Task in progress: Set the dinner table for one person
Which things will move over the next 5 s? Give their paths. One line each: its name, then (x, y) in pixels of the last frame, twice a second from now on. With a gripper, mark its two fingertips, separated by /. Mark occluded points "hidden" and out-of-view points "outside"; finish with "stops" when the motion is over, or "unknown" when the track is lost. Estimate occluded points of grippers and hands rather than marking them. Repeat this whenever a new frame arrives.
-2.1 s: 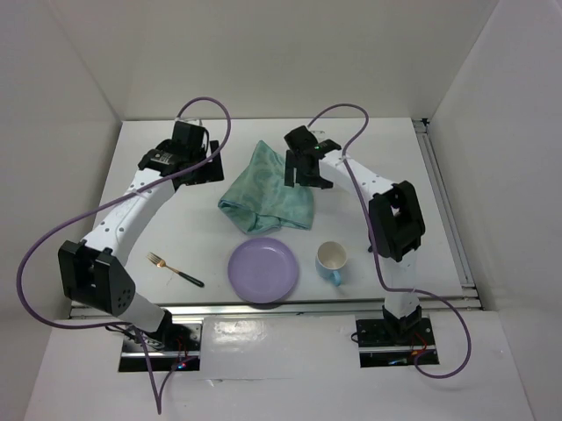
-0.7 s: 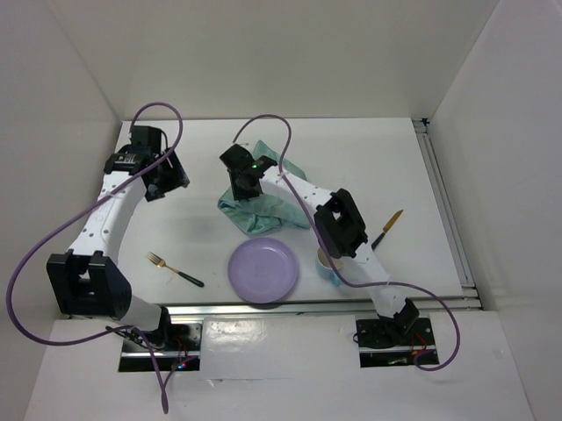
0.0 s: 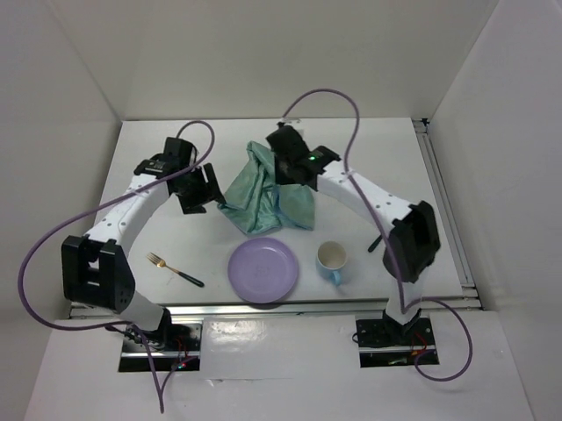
green patterned cloth placemat: (269, 192) (270, 191) (270, 191) (272, 190) (276, 187) (278, 176) (280, 154) (283, 191) stops
robot's left gripper: (206, 210)/(225, 201) (232, 221)/(248, 209) (230, 211)/(244, 198) (233, 205)/(246, 194) (237, 198)/(240, 195) (225, 128)/(225, 128) (186, 98)/(186, 98) (181, 205)/(198, 188) (212, 196)/(212, 196) (216, 204)/(216, 204) (213, 205)/(213, 205)
robot's right gripper: (282, 176)/(282, 176) (310, 180)/(310, 180) (313, 178)/(313, 178) (316, 177)/(316, 177) (319, 174)/(319, 174) (343, 113)/(343, 113) (376, 90)/(376, 90) (351, 182)/(377, 188) (354, 198)/(354, 198) (350, 214)/(350, 214) (347, 215)/(347, 215)

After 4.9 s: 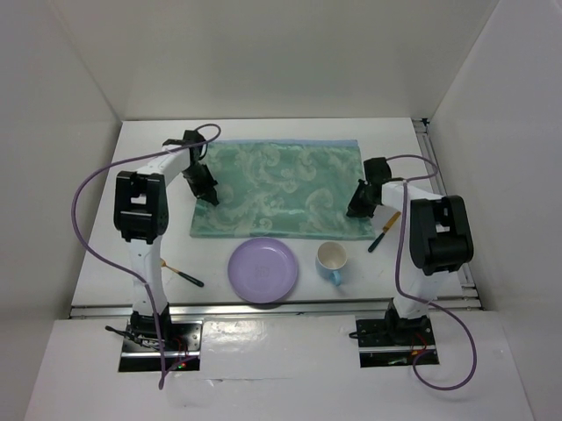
light blue mug: (331, 261) (331, 261) (331, 261) (331, 261) (332, 262) (337, 180) (341, 158) stops
robot's left gripper: (215, 203)/(215, 203) (208, 206)/(208, 206) (190, 186)/(200, 181) (188, 181)/(198, 175) (191, 181)/(200, 176) (199, 185)/(209, 180) (201, 204)/(208, 201) (201, 217)/(206, 215) (207, 236)/(227, 228) (224, 275)/(242, 271) (236, 274)/(236, 274)
robot's right gripper: (348, 215)/(348, 215) (340, 223)/(341, 224) (338, 188)/(362, 197) (324, 254)/(349, 263) (341, 266)/(344, 268) (347, 191)/(350, 192) (347, 156)/(349, 157) (351, 159)/(353, 160) (340, 152)/(364, 161) (347, 138)/(374, 150) (362, 164)/(390, 178)

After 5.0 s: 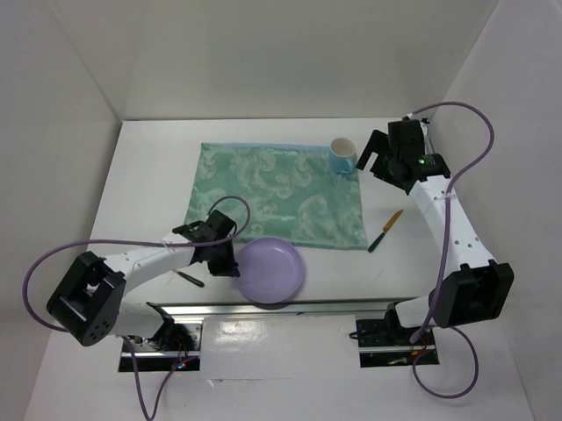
purple plate: (269, 270) (278, 209) (281, 193) (281, 194) (281, 194) (281, 194) (282, 196) stops
gold fork with dark handle: (176, 270) (176, 270) (176, 270) (176, 270) (176, 270) (176, 270) (176, 270) (176, 270) (176, 270) (176, 270) (184, 241)
robot's left gripper: (236, 274)/(236, 274) (243, 218)/(243, 218) (252, 196)/(252, 196) (245, 200)/(261, 194) (198, 217)/(209, 210) (198, 223)/(209, 216) (198, 228)/(209, 221) (189, 238)/(204, 229) (174, 281)/(190, 268) (183, 286)/(194, 274) (179, 253)/(182, 249)
robot's right gripper: (362, 165)/(390, 178) (371, 169)/(399, 183) (374, 176)/(402, 190) (374, 180)/(402, 194) (371, 183)/(399, 196) (370, 184)/(398, 198) (370, 185)/(397, 199) (369, 185)/(397, 198) (365, 194)/(392, 207) stops

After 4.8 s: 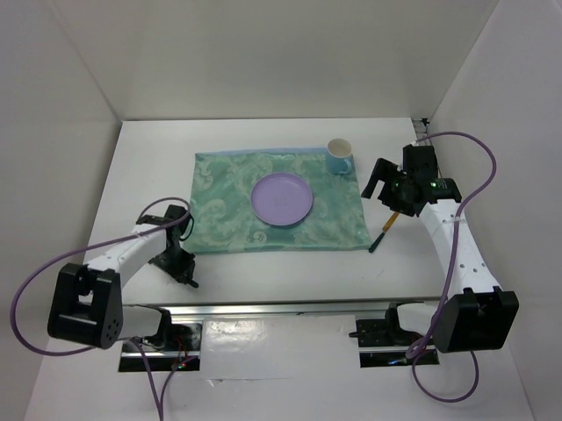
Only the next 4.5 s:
gold fork with dark handle: (173, 268) (199, 200) (216, 195) (220, 200) stops
gold knife with dark handle: (385, 231) (385, 231) (385, 231) (385, 231) (385, 230) (384, 217) (370, 196) (338, 210) stops
robot's left gripper: (185, 281)/(188, 277) (197, 198)/(202, 196) (218, 210)/(222, 210) (220, 214)/(224, 214) (216, 210)/(230, 209) (210, 189)/(225, 188) (205, 181)/(220, 179) (202, 184)/(216, 182) (200, 189)/(215, 188) (200, 191)/(215, 189)
robot's right gripper: (364, 194)/(391, 206) (367, 200)/(394, 215) (374, 225)/(399, 242) (375, 228)/(393, 244) (374, 237)/(384, 245) (385, 239)/(386, 240) (353, 207)/(357, 208) (337, 224)/(340, 225) (336, 221)/(340, 221) (329, 212)/(354, 215)

